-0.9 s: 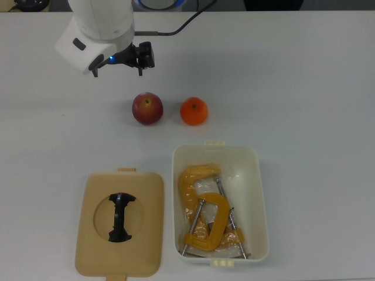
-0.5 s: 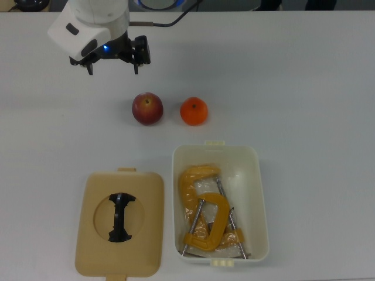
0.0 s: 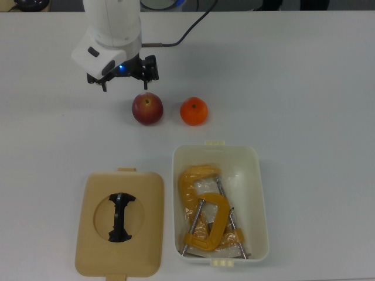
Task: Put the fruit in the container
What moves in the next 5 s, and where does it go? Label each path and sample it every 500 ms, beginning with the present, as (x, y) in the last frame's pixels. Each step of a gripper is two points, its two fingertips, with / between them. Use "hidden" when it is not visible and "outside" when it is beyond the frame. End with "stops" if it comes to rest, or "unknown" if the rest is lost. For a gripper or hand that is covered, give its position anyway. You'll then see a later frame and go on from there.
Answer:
red apple: (148, 109) (148, 109) (151, 109) (151, 115) (179, 145) (195, 170) (194, 179) stops
orange fruit: (194, 111) (194, 111) (194, 111) (194, 111) (194, 111) (194, 111) (194, 111) (194, 111) (193, 112) (194, 115) (204, 128)
gripper: (107, 89)/(144, 87) (124, 104)/(158, 100) (136, 108)/(165, 104) (134, 113)/(166, 109) (154, 133)/(191, 129) (173, 145)/(217, 141) (163, 104)/(201, 100) (174, 97)/(206, 91) (177, 109)/(207, 102) (180, 114)/(204, 107) (185, 119)/(213, 113)

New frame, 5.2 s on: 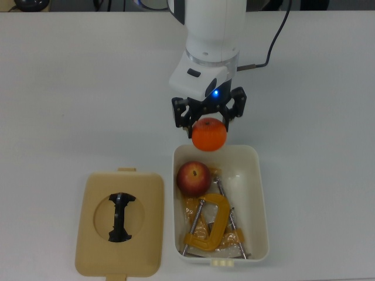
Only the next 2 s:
orange fruit: (209, 135) (213, 165) (237, 178) stops
gripper: (191, 134)/(223, 128) (184, 152)/(224, 148) (137, 105)/(177, 103) (114, 91)/(155, 90) (108, 87)/(149, 87)

